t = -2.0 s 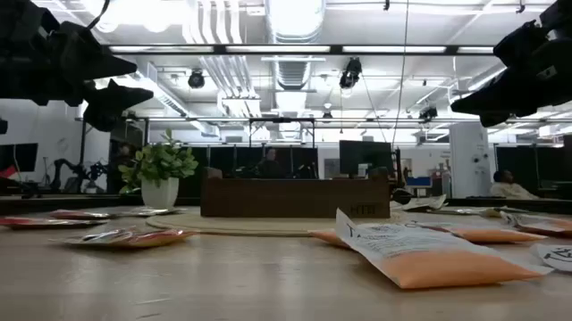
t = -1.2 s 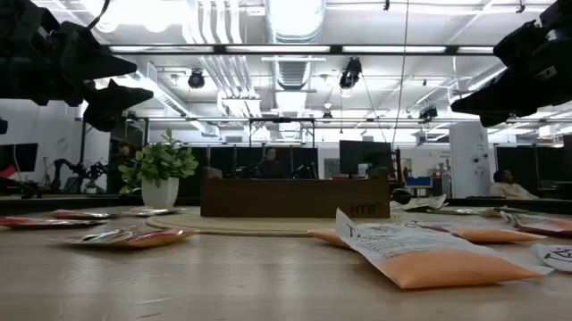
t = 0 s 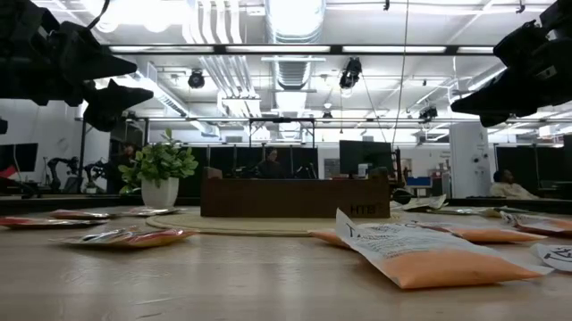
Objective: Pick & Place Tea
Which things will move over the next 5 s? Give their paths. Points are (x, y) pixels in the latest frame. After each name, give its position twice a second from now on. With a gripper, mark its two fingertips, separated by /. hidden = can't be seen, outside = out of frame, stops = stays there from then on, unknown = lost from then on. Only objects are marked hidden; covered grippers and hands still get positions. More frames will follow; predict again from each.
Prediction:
robot's right gripper: (453, 108)/(453, 108) (453, 108)/(453, 108) (453, 108)/(452, 108) (450, 21)/(450, 21) outside outside outside outside outside outside outside

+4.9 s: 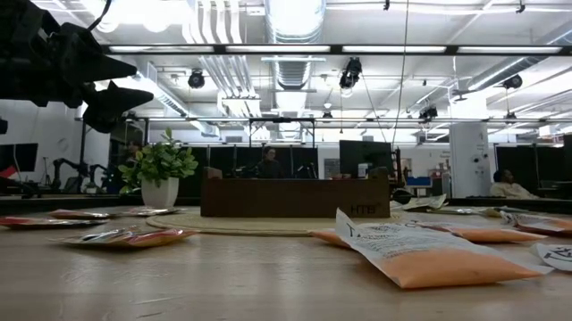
robot's right gripper: outside (390, 46)/(390, 46) (405, 56)/(405, 56) (423, 101)/(423, 102) (414, 123)/(423, 133) (422, 154)/(434, 161) (426, 176)/(438, 182) (428, 192)/(441, 197) (425, 194)/(438, 199) (433, 200)/(439, 202) (438, 201)/(438, 201)

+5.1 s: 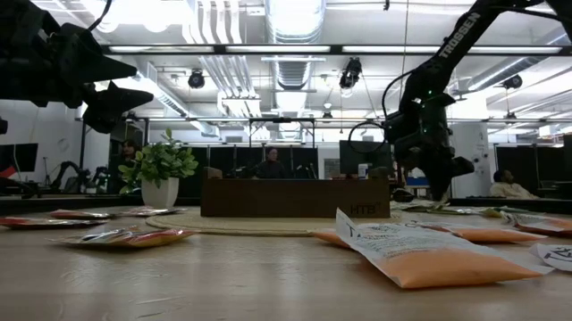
yellow-green tea packet: (424, 203) (425, 183) (416, 139) (382, 130) (352, 124) (343, 135) (344, 146) (346, 154) (346, 159) (351, 165) (352, 174)
robot's right gripper: (438, 198)/(438, 198) (432, 161)/(432, 161) (425, 122)/(425, 122) (380, 97)/(380, 97) (364, 109)/(364, 109) (351, 121)/(351, 121) (353, 127)/(353, 127) (359, 139)/(359, 139) (357, 145)/(357, 145) (363, 147)/(363, 147) (366, 167)/(366, 167)

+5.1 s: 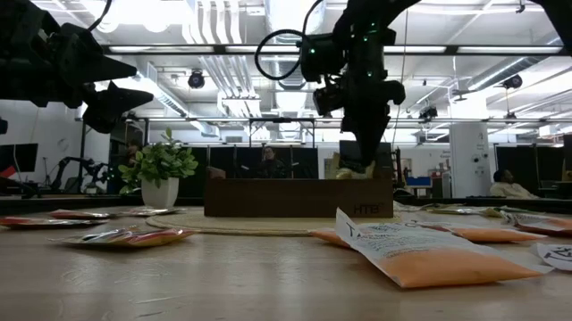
yellow-green tea packet: (352, 176) (350, 171) (350, 162) hidden hidden hidden hidden hidden hidden hidden hidden
robot's right gripper: (366, 165)/(366, 165) (364, 157)/(364, 157) (364, 147)/(364, 147) (369, 147)/(365, 150) (371, 126)/(373, 131) (399, 128)/(405, 133) (435, 165)/(446, 169) (448, 179)/(462, 183) (436, 181)/(452, 185) (447, 184)/(462, 187) (453, 197)/(468, 199)

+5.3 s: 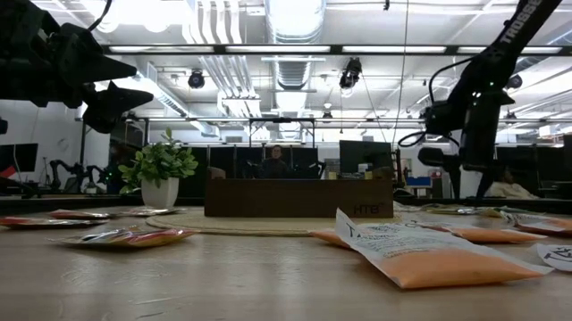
yellow-green tea packet: (442, 208) (439, 208) (436, 208) (434, 208) (430, 207) (431, 200) (416, 160) (386, 117) (356, 125) (344, 163) (346, 171)
robot's right gripper: (457, 205)/(472, 208) (451, 206)/(466, 210) (442, 200)/(457, 205) (439, 207)/(452, 212) (442, 209)/(443, 209) (440, 197)/(440, 197) (420, 141)/(420, 141) (394, 101)/(394, 101) (367, 116)/(367, 116) (352, 146)/(352, 146) (351, 152)/(351, 152)

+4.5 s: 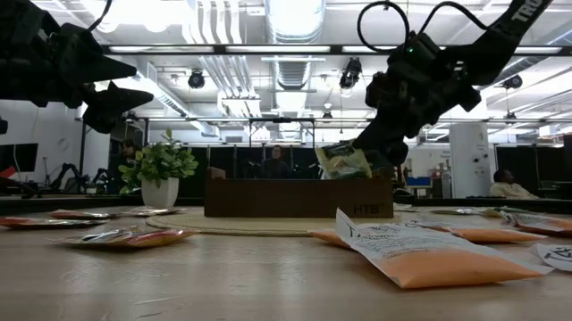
yellow-green tea packet: (344, 163) (346, 171) (348, 178) hidden hidden hidden hidden hidden hidden hidden hidden
shiny green tea packet: (456, 211) (456, 211) (456, 211) (456, 211) (456, 211) (456, 211) (456, 211) (456, 211) (456, 211) (444, 211) (440, 211)
robot's right gripper: (352, 146)/(352, 146) (351, 152)/(351, 152) (358, 160)/(358, 160) (360, 152)/(362, 165) (373, 132)/(376, 145) (395, 137)/(404, 149) (446, 167)/(460, 176) (478, 188)/(493, 192) (477, 209)/(492, 211) (470, 209)/(485, 213) (461, 208)/(476, 212)

